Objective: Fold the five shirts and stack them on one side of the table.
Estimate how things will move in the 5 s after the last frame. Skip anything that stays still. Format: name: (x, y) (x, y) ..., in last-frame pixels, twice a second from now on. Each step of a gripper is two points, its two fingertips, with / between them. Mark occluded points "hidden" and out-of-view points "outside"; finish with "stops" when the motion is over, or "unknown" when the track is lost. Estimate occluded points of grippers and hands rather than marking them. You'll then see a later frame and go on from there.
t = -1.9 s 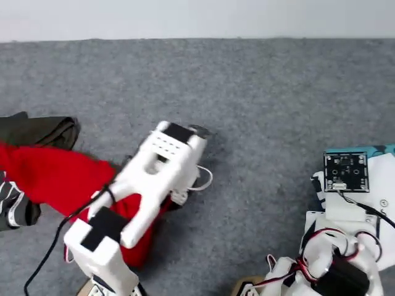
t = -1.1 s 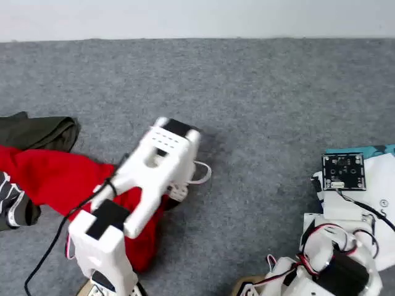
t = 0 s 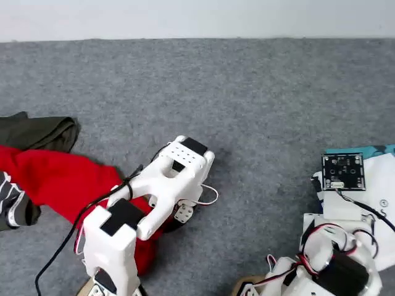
red T-shirt: (88, 200) (88, 200) (88, 200) (88, 199) (85, 185) (96, 176) (135, 181) (157, 183) (159, 179) (160, 175) (160, 175)
left gripper: (146, 225)/(157, 234) (149, 230)/(157, 236) (152, 233)/(156, 236) (156, 225)/(161, 228) (136, 170)/(141, 173) (157, 146)/(163, 148) (215, 167)/(221, 172) (188, 175)/(197, 181) (109, 170)/(122, 173) (30, 164)/(47, 165) (34, 189)/(58, 182)
right gripper: (337, 207)/(320, 205) (337, 207)/(320, 205) (337, 207)/(320, 205) (337, 207)/(320, 205) (337, 207)/(320, 205) (337, 207)/(320, 205) (337, 207)/(320, 205) (329, 205)/(311, 206) (316, 203)/(296, 208) (302, 200)/(281, 210) (214, 176)/(200, 185)

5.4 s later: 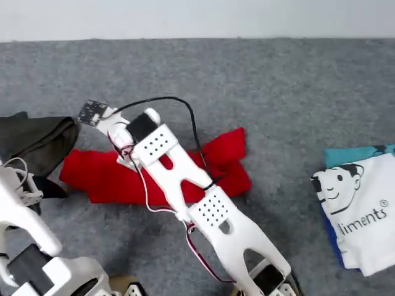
red T-shirt: (160, 175) (164, 152) (166, 132) (163, 158) (189, 149) (174, 158) (160, 168) (148, 176) (148, 176) (149, 175) (162, 162)
right gripper: (143, 157)/(136, 165) (152, 129)/(147, 134) (158, 93)/(153, 97) (169, 105)/(164, 109) (220, 108)/(213, 111) (196, 120)/(188, 125) (172, 132)/(163, 139) (149, 142)/(138, 151) (132, 146)/(122, 155) (127, 143)/(122, 148) (161, 104)/(156, 108)

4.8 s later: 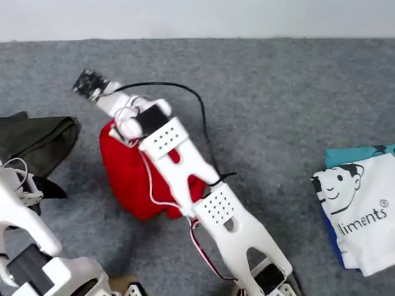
red T-shirt: (150, 171) (180, 147) (200, 138) (216, 132) (230, 128) (215, 118) (201, 114) (200, 139) (194, 139) (202, 136) (205, 135)
left gripper: (39, 213)/(67, 197) (48, 205)/(83, 191) (88, 194)/(124, 186) (137, 182)/(171, 181) (176, 176)/(203, 182) (153, 148)/(169, 152) (128, 126)/(138, 128) (119, 166)/(130, 170) (114, 157)/(123, 160) (138, 165)/(149, 171) (146, 169)/(161, 176)
right gripper: (127, 127)/(122, 131) (212, 71)/(207, 73) (258, 64)/(253, 65) (294, 69)/(288, 70) (322, 74)/(317, 74) (322, 74)/(317, 74) (322, 74)/(316, 74) (318, 75)/(312, 75) (297, 69)/(291, 69) (285, 58)/(279, 59) (281, 52)/(275, 53)

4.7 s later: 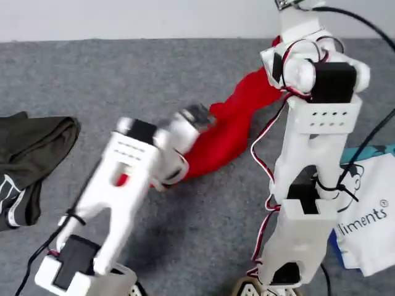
red T-shirt: (210, 134) (202, 135) (194, 136) (197, 136) (206, 136) (209, 136) (208, 136) (208, 136) (208, 138) (207, 148) (207, 158)
left gripper: (154, 176)/(168, 184) (141, 165)/(157, 170) (128, 155)/(145, 157) (133, 152)/(150, 155) (159, 168)/(175, 175) (175, 178)/(189, 187) (183, 184)/(194, 191) (190, 190)/(198, 195) (180, 184)/(184, 188) (120, 153)/(127, 157) (61, 122)/(70, 127)
right gripper: (283, 54)/(278, 55) (279, 50)/(273, 52) (275, 46)/(268, 48) (273, 44)/(267, 47) (273, 47)/(266, 50) (273, 50)/(266, 52) (272, 53)/(266, 55) (272, 55)/(266, 57) (281, 59)/(275, 62) (325, 82)/(319, 85) (368, 104)/(363, 109)

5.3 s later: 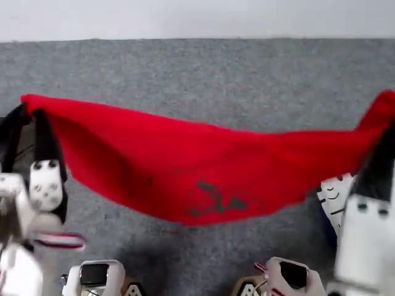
red T-shirt: (207, 165) (199, 177) (192, 160) (185, 145) (186, 149) (186, 155) (186, 166) (187, 173) (188, 176) stops
left gripper: (26, 104)/(36, 109) (31, 105)/(43, 111) (74, 84)/(81, 84) (95, 63)/(102, 63) (99, 78)/(105, 78) (96, 97)/(102, 98) (87, 122)/(92, 123) (84, 143)/(90, 144) (82, 158)/(89, 161) (80, 174)/(88, 179) (88, 162)/(104, 166)
right gripper: (394, 117)/(389, 123) (383, 109)/(371, 113) (316, 67)/(307, 69) (272, 43)/(266, 44) (263, 64)/(256, 66) (256, 88)/(250, 90) (257, 131)/(251, 133) (261, 176)/(254, 179) (257, 192)/(249, 197) (253, 208)/(244, 214) (246, 213)/(236, 222)

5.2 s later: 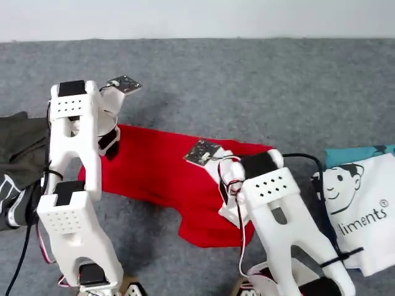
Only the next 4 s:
red T-shirt: (188, 178) (188, 178) (188, 178) (188, 178) (188, 178) (189, 179) (190, 183) (191, 186) (191, 187)
left gripper: (91, 157)/(110, 160) (91, 157)/(110, 160) (91, 157)/(110, 160) (91, 157)/(110, 160) (92, 158)/(110, 162) (93, 162)/(112, 166) (92, 163)/(111, 167) (89, 165)/(107, 170) (85, 168)/(102, 172)
right gripper: (244, 215)/(233, 226) (245, 221)/(235, 233) (246, 228)/(237, 239) (245, 230)/(236, 241) (242, 227)/(233, 237) (240, 236)/(235, 243) (248, 246)/(242, 252) (252, 233)/(241, 242) (278, 178)/(265, 186)

